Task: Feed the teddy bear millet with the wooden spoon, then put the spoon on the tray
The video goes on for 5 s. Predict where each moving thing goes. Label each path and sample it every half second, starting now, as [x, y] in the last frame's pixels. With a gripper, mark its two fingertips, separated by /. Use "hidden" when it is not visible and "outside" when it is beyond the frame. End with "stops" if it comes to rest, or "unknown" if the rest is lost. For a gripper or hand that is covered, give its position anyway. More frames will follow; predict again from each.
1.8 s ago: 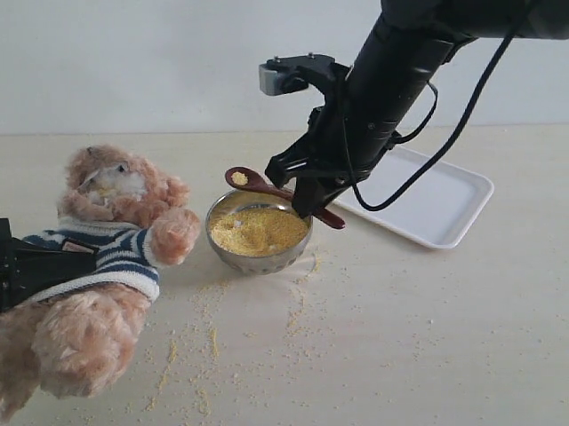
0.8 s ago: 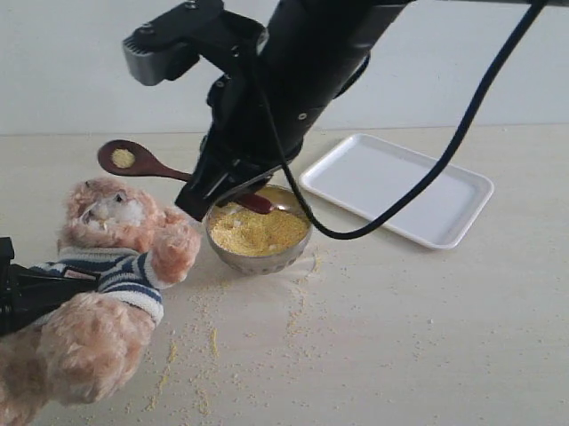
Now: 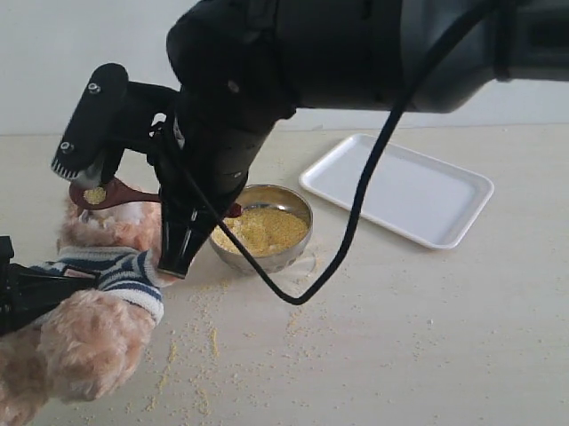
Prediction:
wooden spoon: [147, 199] [173, 190] [168, 185] [164, 181] hidden hidden hidden [167, 170] [197, 180] [246, 196] [295, 212]
robot's right gripper: [189, 217]/[195, 201] [212, 205]/[215, 188] [190, 200]/[191, 182] [193, 190]/[193, 172] [192, 178]/[190, 160] [196, 179]/[194, 160] [184, 155]/[180, 136] [190, 195]/[191, 176] [290, 162]/[296, 147] [338, 186]/[338, 171] [321, 219]/[322, 205]

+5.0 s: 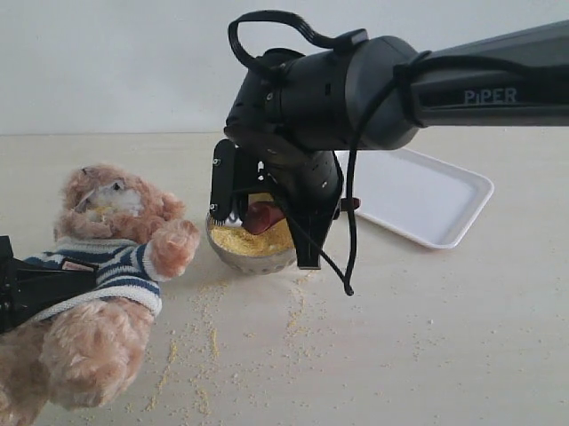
wooden spoon: [295, 212] [288, 227] [296, 228] [300, 225] [301, 219] [311, 215] [285, 194] [214, 207] [164, 221] [160, 224] [174, 203]
teddy bear in striped sweater: [92, 290] [92, 290] [92, 290] [92, 290] [92, 291] [93, 296] [100, 311] [103, 319] [98, 313] [98, 311] [98, 307]
robot's left gripper: [94, 303]/[103, 281] [94, 303]/[103, 281] [94, 303]/[103, 281] [94, 303]/[103, 281] [94, 302]/[103, 281] [94, 302]/[103, 282] [99, 329]/[110, 309] [104, 345]/[114, 322] [104, 332]/[113, 308] [106, 330]/[114, 306] [107, 327]/[114, 303]
robot's right gripper: [321, 219]/[322, 205] [312, 236]/[314, 222] [325, 242]/[329, 229] [324, 243]/[329, 230] [327, 232]/[333, 219] [333, 249]/[341, 238] [323, 211]/[333, 200] [260, 220]/[272, 211] [206, 250]/[216, 237] [201, 244]/[207, 228] [224, 216]/[227, 199]

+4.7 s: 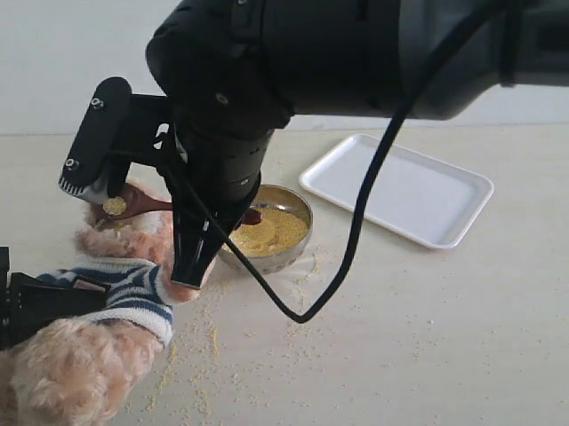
wooden spoon: [169, 208] [178, 200] [178, 195] [174, 193] hidden hidden hidden hidden hidden [253, 103] [423, 66]
robot's right gripper: [210, 224]/[215, 207] [218, 213]/[221, 196] [220, 203]/[221, 185] [220, 199]/[220, 180] [214, 195]/[213, 176] [231, 193]/[227, 174] [247, 203]/[246, 184] [233, 195]/[232, 176] [237, 182]/[237, 162] [285, 132]/[298, 118] [439, 99]/[455, 95]

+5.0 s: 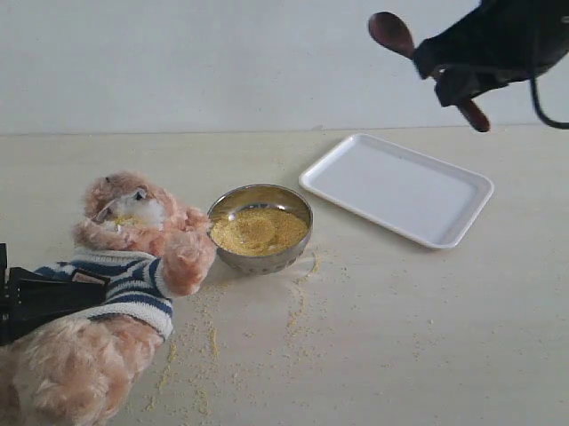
wooden spoon: [423, 66] [471, 142] [473, 163] [469, 158] [466, 157] [464, 157] [461, 158] [461, 156] [463, 154] [466, 163] [443, 204]
teddy bear in striped sweater: [99, 303] [99, 303] [97, 291] [87, 276] [101, 275] [120, 279] [135, 282] stops
robot's left gripper: [107, 319]/[114, 296] [107, 319]/[114, 296] [103, 300]/[110, 278] [87, 285]/[98, 266] [91, 266]/[101, 249] [97, 277]/[113, 249] [90, 283]/[116, 243] [27, 253]/[42, 212] outside outside outside
robot's right gripper: [439, 99]/[455, 95] [496, 174]/[510, 173] [482, 194]/[495, 192] [473, 186]/[486, 185] [469, 186]/[481, 185] [467, 183]/[480, 183] [464, 186]/[477, 186] [464, 186]/[477, 186] [463, 183]/[476, 184] [470, 188]/[483, 188] [442, 227]/[454, 228]

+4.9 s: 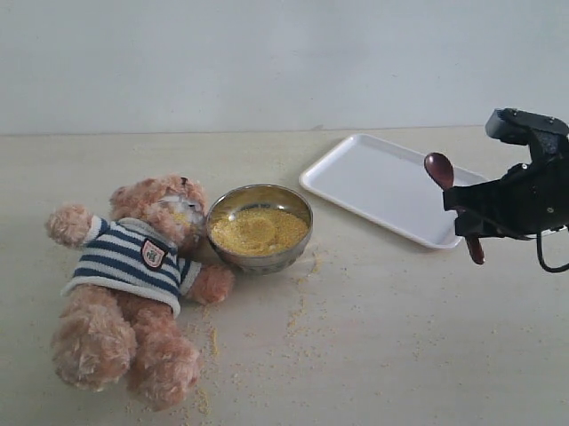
wooden spoon: [453, 202] [407, 209] [412, 204] [411, 204] [410, 203] [417, 196] [415, 135] [411, 128] [413, 166] [417, 189] [417, 189]
robot's right gripper: [452, 226]/[464, 227] [413, 236]/[424, 233] [417, 230]/[429, 228] [416, 230]/[428, 228] [416, 230]/[427, 228] [424, 221]/[436, 219] [423, 182]/[435, 180] [398, 161]/[408, 158] [427, 195]/[436, 191] [426, 212]/[435, 209] [420, 213]/[441, 205]

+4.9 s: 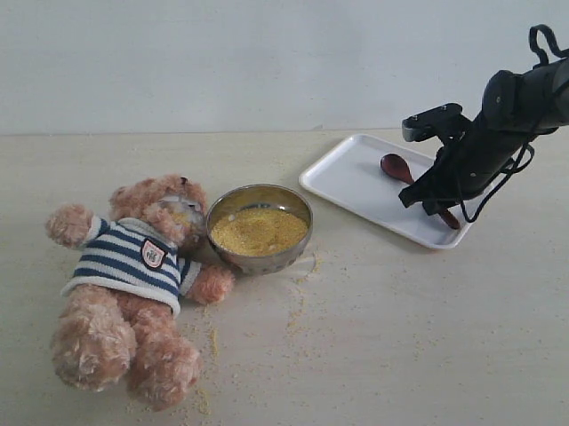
robot's right gripper: [423, 212]/[438, 206] [423, 196]/[447, 189] [485, 147]/[487, 147] outside outside stops

